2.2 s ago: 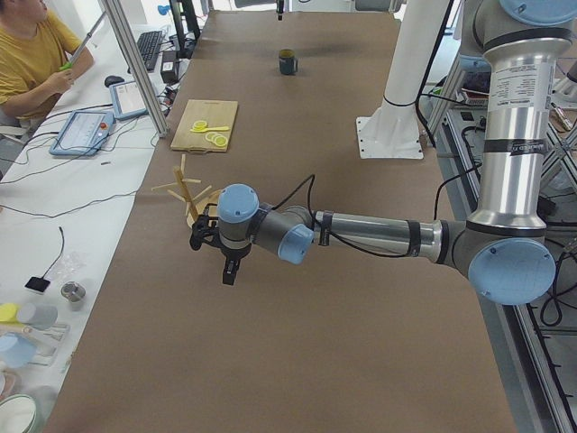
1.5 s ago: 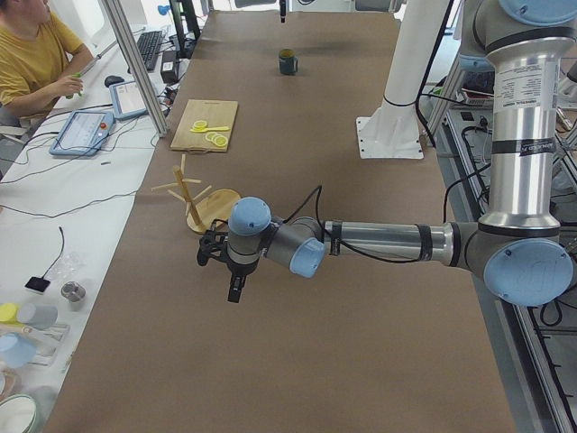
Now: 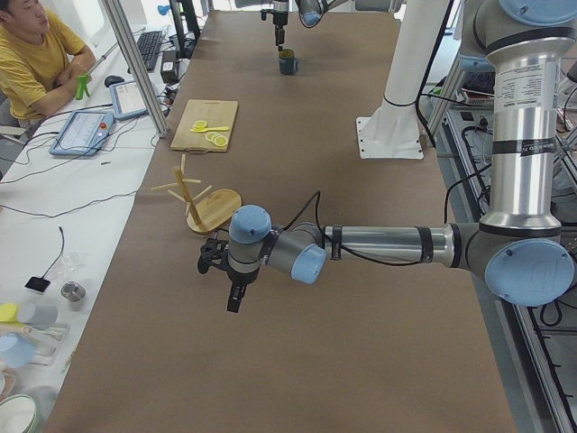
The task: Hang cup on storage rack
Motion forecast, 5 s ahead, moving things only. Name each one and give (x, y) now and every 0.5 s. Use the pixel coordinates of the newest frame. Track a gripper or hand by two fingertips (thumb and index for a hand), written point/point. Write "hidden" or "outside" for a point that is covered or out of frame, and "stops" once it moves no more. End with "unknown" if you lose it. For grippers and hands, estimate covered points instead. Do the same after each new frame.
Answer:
dark blue mug with yellow interior: (288, 62) (288, 62) (288, 62) (282, 72) (278, 87) (280, 107) (281, 121) (281, 125) stops
hand (person's right) on the left: (79, 78)/(86, 78) (95, 80)/(103, 78) (110, 82)/(120, 78) (114, 82)/(124, 78) stops
hand (person's left) on the right: (59, 79)/(56, 86) (59, 79)/(56, 85) (59, 79)/(56, 85) (60, 80)/(56, 85) (60, 80)/(57, 86) (60, 80)/(57, 86) (60, 80)/(57, 86) (66, 71)/(65, 75) (76, 56)/(80, 57) (92, 45)/(99, 44) (121, 42)/(129, 40)
robot's left gripper: (235, 307)/(244, 278) (234, 305)/(241, 276) (234, 305)/(241, 276) (234, 293)/(241, 264) (239, 255)/(243, 227) (249, 190)/(253, 165) (262, 156)/(268, 134) (276, 144)/(286, 127) (282, 141)/(294, 126) (285, 138)/(297, 125) (288, 139)/(300, 127)
robot's right gripper: (279, 53)/(277, 48) (284, 55)/(282, 50) (285, 58)/(284, 56) (280, 61)/(279, 61) (273, 86)/(273, 86) (276, 105)/(276, 104) (279, 115)/(279, 115) (278, 119)/(278, 118) (274, 110)/(275, 102) (265, 79)/(266, 70) (265, 74)/(265, 64)

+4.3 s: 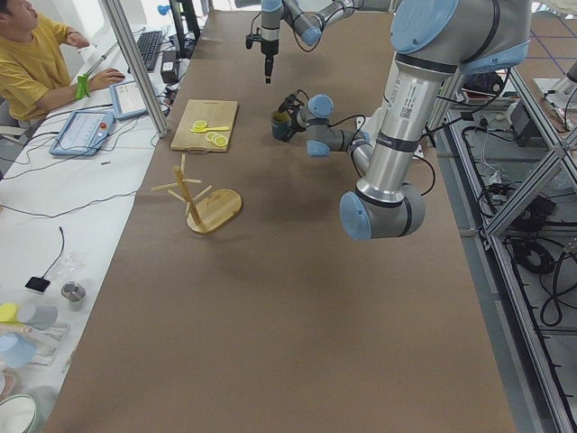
dark blue mug with yellow interior: (281, 125) (281, 125) (281, 125) (281, 125) (281, 125) (281, 125) (281, 121) (281, 115) (264, 116) (227, 127) (204, 134)
hand (person's left) on the right: (82, 46)/(89, 45) (111, 43)/(119, 41) (140, 40)/(149, 37) (117, 55)/(121, 55) (77, 75)/(75, 80) (56, 84)/(53, 89) (54, 85)/(51, 89) (58, 83)/(55, 88) stops
robot's left gripper: (283, 138)/(295, 125) (288, 138)/(300, 126) (286, 139)/(298, 128) (283, 141)/(295, 131) (283, 140)/(293, 130) (282, 139)/(291, 131) (286, 139)/(290, 136) (290, 132)/(293, 130) (280, 125)/(282, 121) (245, 129)/(245, 124) (219, 130)/(217, 125)
robot's right gripper: (267, 86)/(268, 78) (265, 75)/(265, 66) (265, 72)/(266, 63) (266, 71)/(266, 62) (266, 72)/(267, 62) (266, 72)/(266, 62) (266, 72)/(266, 62) (266, 72)/(266, 62) (265, 71)/(266, 62) (265, 66)/(266, 57) (265, 58)/(266, 49)

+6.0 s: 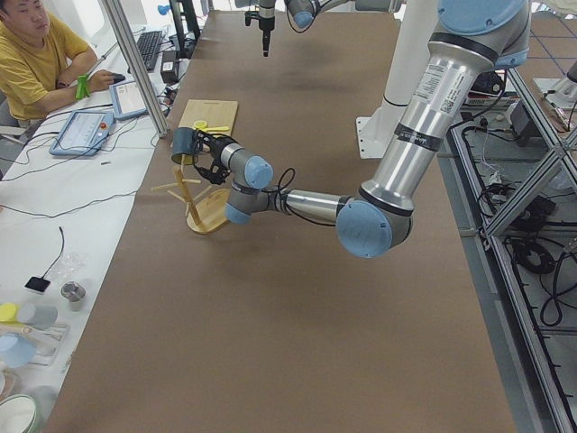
dark blue mug with yellow interior: (184, 145) (183, 149) (182, 153) (182, 157) (183, 160) (184, 162) stops
robot's left gripper: (201, 134)/(197, 131) (195, 137)/(190, 135) (194, 142)/(189, 141) (195, 146)/(190, 145) (197, 149)/(192, 148) (203, 150)/(189, 147) (224, 166)/(205, 156) (239, 200)/(230, 179) (229, 251)/(232, 223) (206, 301)/(219, 276) (212, 327)/(228, 303)
robot's right gripper: (265, 58)/(266, 49) (265, 58)/(266, 49) (265, 59)/(266, 50) (265, 60)/(266, 51) (265, 60)/(266, 51) (265, 60)/(266, 51) (265, 60)/(266, 51) (266, 59)/(266, 50) (266, 58)/(266, 49) (265, 48)/(266, 38) (273, 34)/(274, 24)

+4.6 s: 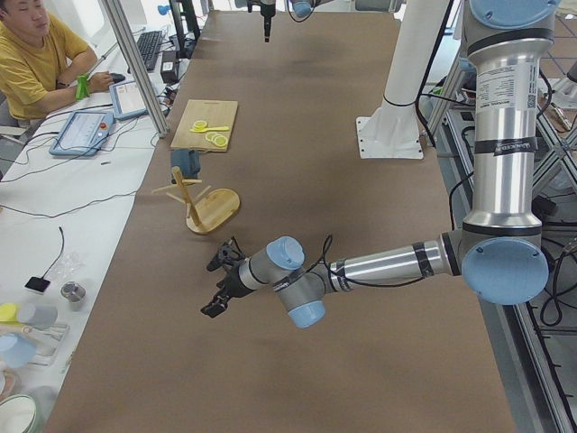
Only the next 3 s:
robot's left gripper: (204, 309)/(219, 286) (217, 325)/(231, 300) (235, 301)/(240, 272) (253, 300)/(255, 271) (256, 300)/(259, 271) (249, 293)/(253, 264) (247, 291)/(251, 262)
robot's right gripper: (266, 44)/(267, 34) (276, 32)/(276, 22) (284, 28)/(285, 19) stops

